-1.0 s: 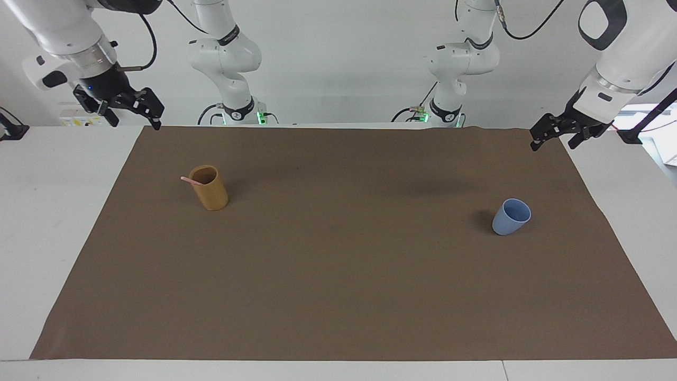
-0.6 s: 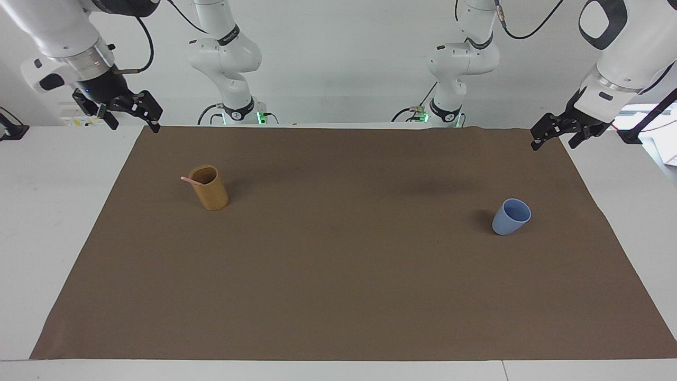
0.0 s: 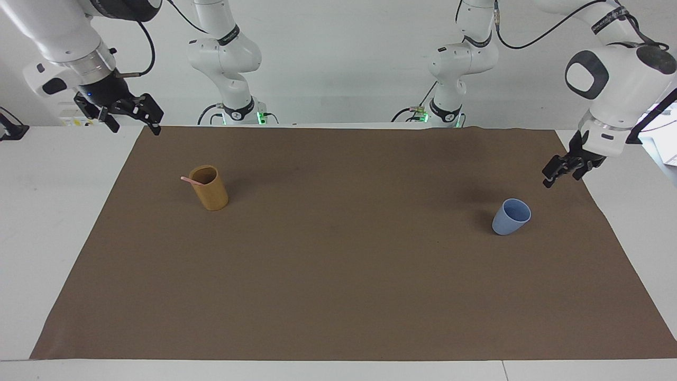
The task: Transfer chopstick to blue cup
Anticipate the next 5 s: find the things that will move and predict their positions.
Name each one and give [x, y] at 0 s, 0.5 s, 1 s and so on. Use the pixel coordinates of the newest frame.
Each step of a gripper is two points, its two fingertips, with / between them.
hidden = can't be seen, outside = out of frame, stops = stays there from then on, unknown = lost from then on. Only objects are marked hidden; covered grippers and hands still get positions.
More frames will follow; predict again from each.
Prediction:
blue cup: [511, 217] [510, 217] [506, 218] [460, 217] [405, 211] stops
pink chopstick: [200, 185] [200, 185] [200, 185] [200, 185] [200, 185] [200, 185] [200, 185] [200, 185] [196, 181] [205, 149] [287, 137]
robot's left gripper: [551, 183]/[578, 176] [522, 211]/[547, 204] [516, 216]/[522, 214] [469, 219]/[470, 218] [410, 208]/[412, 208] [411, 212]/[432, 208] [491, 188]/[521, 181] [549, 166]/[582, 161] stops
robot's right gripper: [118, 130]/[157, 132] [124, 141]/[163, 141] [135, 147]/[171, 146] [151, 166]/[184, 163] [182, 193]/[206, 189] [175, 192]/[198, 187] [178, 187]/[200, 182] [185, 185]/[196, 182] [187, 181]/[191, 180] [172, 135]/[176, 134] [284, 129]/[288, 128]

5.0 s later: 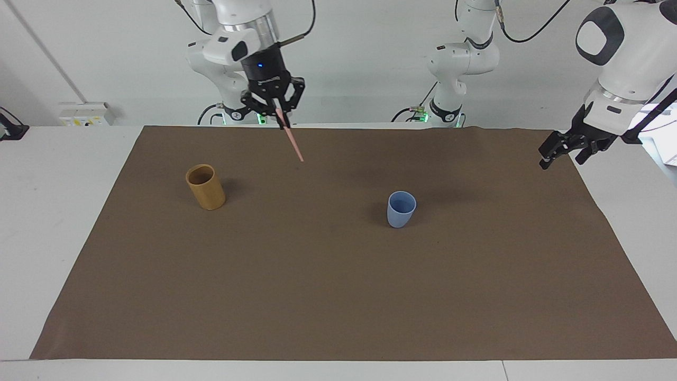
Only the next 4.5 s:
pink chopstick: [290, 137] [387, 142] [396, 165] [395, 173] [391, 197] stops
robot's right gripper: [288, 129]/[292, 128] [384, 141]/[387, 140] [392, 157]/[396, 157] [389, 168]/[392, 168] [380, 171]/[398, 168] [326, 159]/[364, 159] [193, 115]/[235, 120] [124, 122]/[165, 122] [113, 123]/[152, 124] [108, 123]/[145, 127]

